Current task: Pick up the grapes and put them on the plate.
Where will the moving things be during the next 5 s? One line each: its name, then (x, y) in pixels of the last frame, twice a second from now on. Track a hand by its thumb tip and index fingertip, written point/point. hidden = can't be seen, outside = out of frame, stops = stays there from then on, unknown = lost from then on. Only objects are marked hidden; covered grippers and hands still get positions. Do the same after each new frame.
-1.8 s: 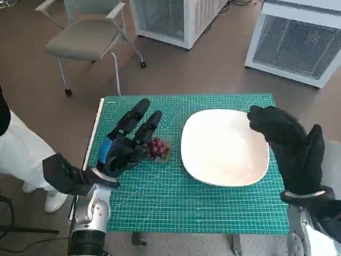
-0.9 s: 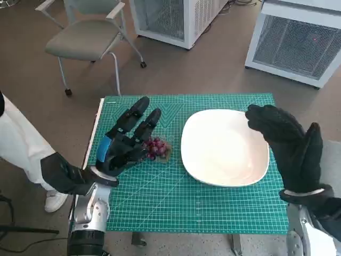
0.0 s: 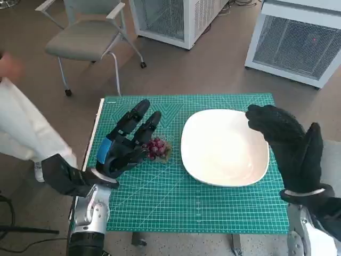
left robot hand: (147, 151)/(158, 113) (142, 153)/(152, 109) (137, 154)/(146, 105) (135, 156)/(144, 106) (142, 164)/(155, 121) (144, 163)/(156, 122) (145, 161)/(157, 122) (145, 160)/(157, 123) (144, 161)/(155, 127) (145, 162)/(154, 130) (146, 163)/(155, 131)
human hand: (19, 67)/(15, 80) (27, 64)/(27, 74) (35, 61)/(39, 68) (44, 60)/(50, 65) (53, 67)/(59, 73) (58, 68)/(63, 74) (62, 68)/(67, 74) stops

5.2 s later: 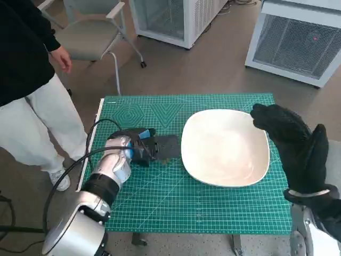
bunch of red grapes: (145, 149) (143, 152) (141, 152) (138, 151) (136, 153) (136, 153) (136, 152) (137, 145) (142, 135) (150, 124) (151, 124)
left robot hand: (146, 164)/(155, 132) (147, 165)/(157, 134) (148, 164)/(159, 135) (148, 161)/(160, 136) (147, 163)/(161, 140) (147, 162)/(160, 139) (147, 162)/(159, 139) (148, 155)/(160, 133) (153, 145)/(164, 124) (160, 136)/(171, 112) (162, 136)/(175, 112)

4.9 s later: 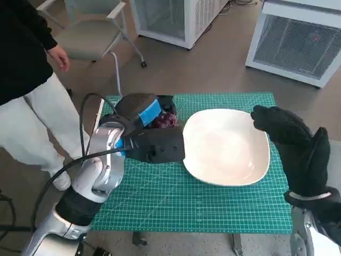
bunch of red grapes: (151, 124) (152, 126) (184, 124) (207, 125) (218, 127) (220, 130) (222, 136) (225, 155) (226, 158) (224, 157) (227, 158)
left robot hand: (161, 136)/(174, 111) (163, 138)/(176, 114) (196, 136)/(206, 113) (218, 136)/(228, 114) (229, 139)/(238, 116) (231, 141)/(240, 118) (233, 147)/(244, 121) (238, 151)/(248, 113) (234, 145)/(250, 105) (209, 124)/(218, 81) (176, 120)/(172, 90)
right robot hand in black glove: (322, 129)/(256, 108) (324, 130)/(257, 108) (328, 131)/(259, 108) (331, 133)/(262, 109) (333, 133)/(263, 109) (334, 135)/(264, 110) (334, 136)/(265, 111) (335, 136)/(266, 110) (334, 136)/(265, 111) (336, 137)/(267, 110) (338, 135)/(268, 110)
human hand: (61, 66)/(66, 71) (61, 66)/(66, 71) (61, 66)/(66, 72) (59, 68)/(64, 73) (59, 67)/(63, 72) (55, 68)/(60, 74) (49, 71)/(54, 77) (46, 74)/(50, 81) (52, 76)/(56, 83) (52, 85)/(56, 93) (22, 91)/(14, 102)

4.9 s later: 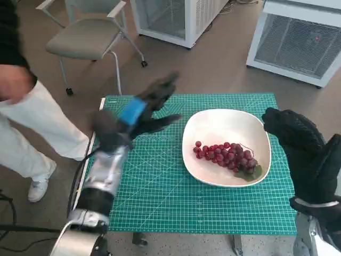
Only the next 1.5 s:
left robot hand: (180, 117)/(175, 87) (160, 134)/(163, 100) (151, 143)/(159, 107) (151, 144)/(158, 109)
right robot hand in black glove: (337, 135)/(268, 110) (339, 133)/(270, 109) (338, 130)/(269, 107) (339, 127)/(268, 106)

